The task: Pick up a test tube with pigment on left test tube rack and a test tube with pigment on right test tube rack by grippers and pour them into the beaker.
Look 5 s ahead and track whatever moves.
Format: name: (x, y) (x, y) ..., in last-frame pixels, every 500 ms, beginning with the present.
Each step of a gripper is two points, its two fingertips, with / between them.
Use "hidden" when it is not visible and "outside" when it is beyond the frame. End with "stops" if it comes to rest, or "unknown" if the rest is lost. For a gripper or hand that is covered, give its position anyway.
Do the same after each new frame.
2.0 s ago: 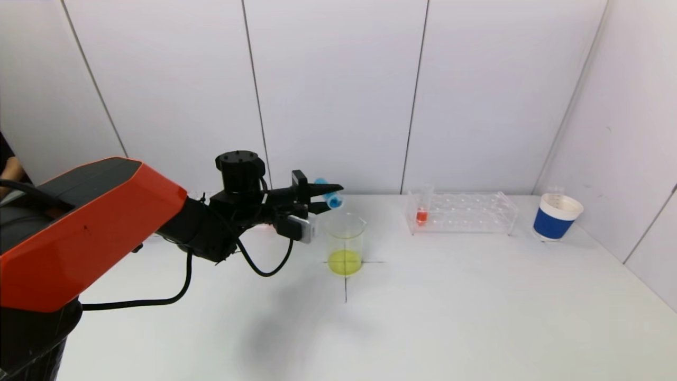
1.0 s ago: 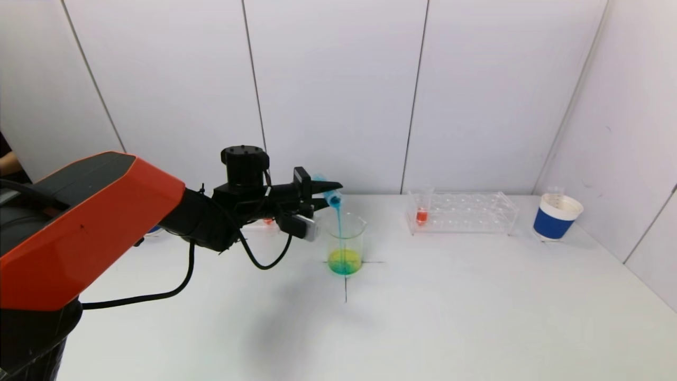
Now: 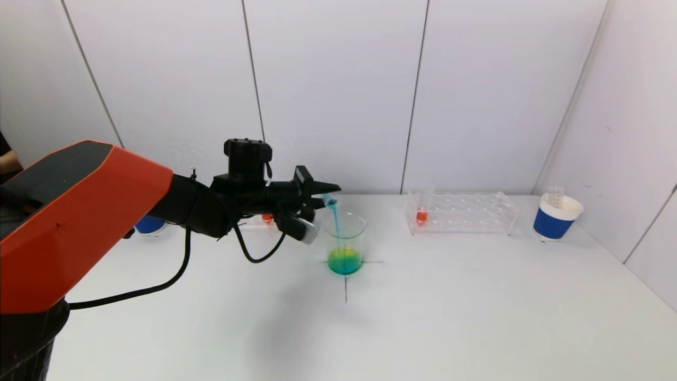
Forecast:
test tube with blue pigment: (325, 189) (326, 189) (328, 188) (329, 186) (327, 189) (326, 182) (318, 160) (299, 127) (267, 104) (191, 87) (134, 105)
robot's left gripper: (338, 185)/(335, 193) (342, 178)/(339, 187) (343, 177)/(339, 186) (344, 175)/(340, 183) (341, 180)/(337, 189) (342, 175)/(340, 186) (339, 147)/(340, 159) (313, 107)/(320, 117) (265, 80)/(276, 87) (195, 60)/(208, 64) (131, 86)/(145, 88)

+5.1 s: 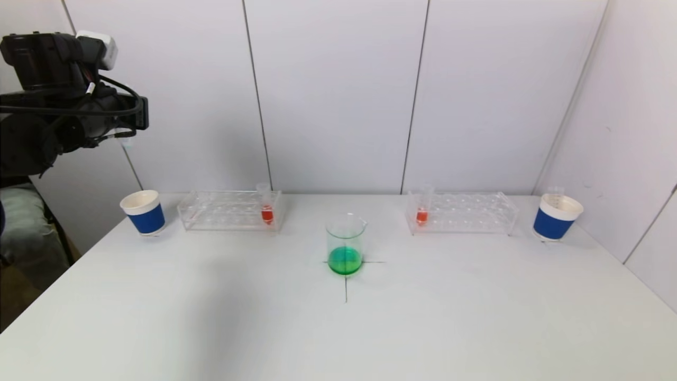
test tube with blue pigment: (118, 111) (98, 139) (108, 156) (126, 173) (135, 185) (139, 192) (142, 197) (144, 201) (147, 204) stops
robot's left gripper: (118, 94)/(132, 96) (91, 121)/(106, 122) (101, 139)/(114, 138) (113, 154)/(124, 153) (121, 168)/(132, 166) (126, 173)/(136, 171) (125, 172)/(136, 170) (125, 172)/(136, 170) (118, 171)/(141, 168) (106, 173)/(152, 166) (105, 172)/(151, 165)

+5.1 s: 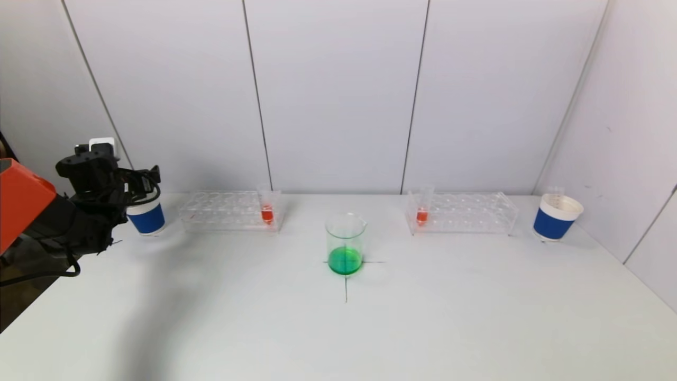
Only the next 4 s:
robot's left gripper: (105, 170)/(152, 164) (119, 156)/(168, 152) (110, 176)/(167, 175) (43, 224)/(117, 224) outside/(43, 298) outside outside stops

